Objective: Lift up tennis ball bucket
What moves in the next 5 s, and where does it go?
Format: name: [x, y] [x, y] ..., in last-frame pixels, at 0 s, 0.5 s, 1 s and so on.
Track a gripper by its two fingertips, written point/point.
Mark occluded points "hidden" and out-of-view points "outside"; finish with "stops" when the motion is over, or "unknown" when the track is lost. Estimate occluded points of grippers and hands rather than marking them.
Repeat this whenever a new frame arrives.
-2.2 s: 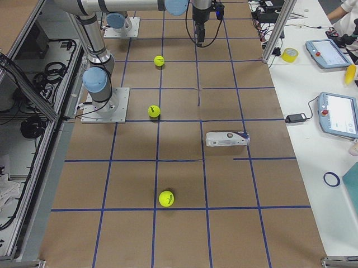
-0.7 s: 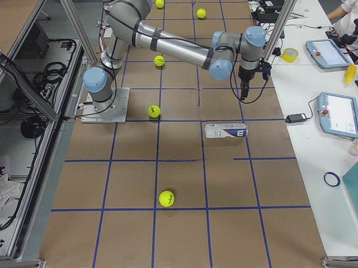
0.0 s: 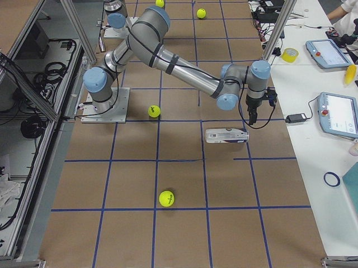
clear tennis ball can with white label: [227, 136] [226, 134] [226, 133] [225, 133] [225, 134] [225, 134] [223, 118] [221, 96] [217, 74] [210, 55] [205, 52]
robot's right gripper: [249, 112]/[250, 124] [247, 119]/[248, 132] [243, 124]/[244, 137] [242, 126]/[243, 139] [241, 126]/[245, 138] [239, 125]/[244, 137] [240, 116]/[246, 127] [233, 88]/[241, 98] [222, 60]/[233, 65] [207, 44]/[218, 45] [198, 40]/[209, 39]

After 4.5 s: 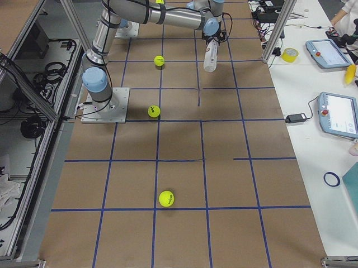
clear tennis ball can with white label: [211, 55] [206, 52] stops
robot's left gripper: outside outside outside outside outside outside [197, 8]/[200, 9] [202, 22]/[204, 22] [202, 33]/[205, 31] [201, 39]/[203, 38] [201, 43]/[203, 41]
robot's right gripper: [208, 44]/[219, 45] [199, 40]/[209, 40] [197, 41]/[207, 41] [198, 42]/[210, 41] [207, 36]/[220, 37] [208, 31]/[221, 39] [206, 28]/[213, 39] [205, 26]/[208, 37] [203, 33]/[204, 43] [203, 35]/[202, 45] [203, 30]/[203, 42]

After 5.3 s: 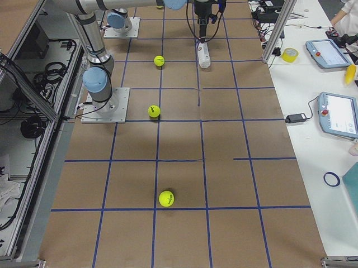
clear tennis ball can with white label: [204, 54] [214, 41] [216, 36] [218, 32] [217, 31] [212, 33] stops
robot's left gripper: [202, 43]/[203, 43] [213, 33]/[214, 33] [222, 18]/[223, 18] [221, 18]/[221, 18] [217, 25]/[217, 26] [212, 27]/[212, 28] [213, 25]/[211, 29] [213, 9]/[210, 16] outside outside outside

